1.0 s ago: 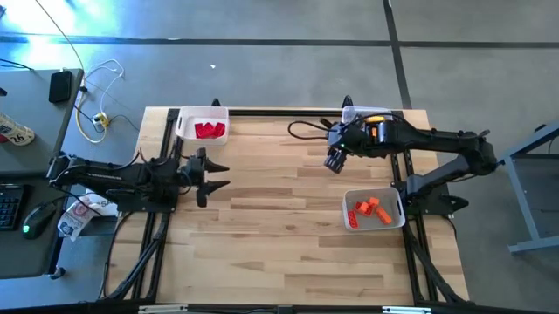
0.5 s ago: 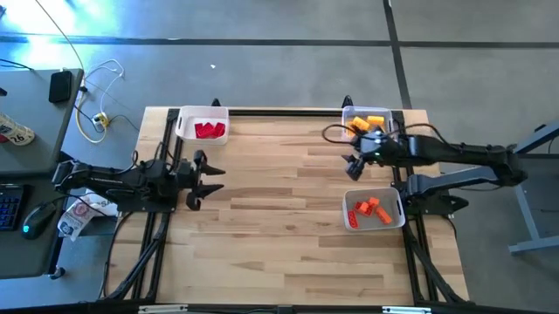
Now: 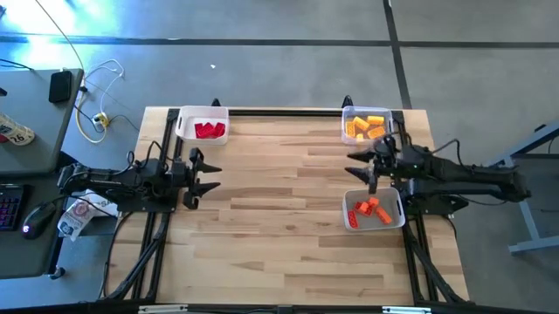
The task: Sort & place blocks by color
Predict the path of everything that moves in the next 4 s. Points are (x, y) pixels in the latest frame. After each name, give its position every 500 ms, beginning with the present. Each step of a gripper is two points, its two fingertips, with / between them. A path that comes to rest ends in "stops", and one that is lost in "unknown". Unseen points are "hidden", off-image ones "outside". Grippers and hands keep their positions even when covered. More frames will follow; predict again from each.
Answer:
robot's right gripper: (345, 166)/(347, 155) (344, 178)/(345, 166) (344, 172)/(347, 161) (348, 164)/(352, 155) stops

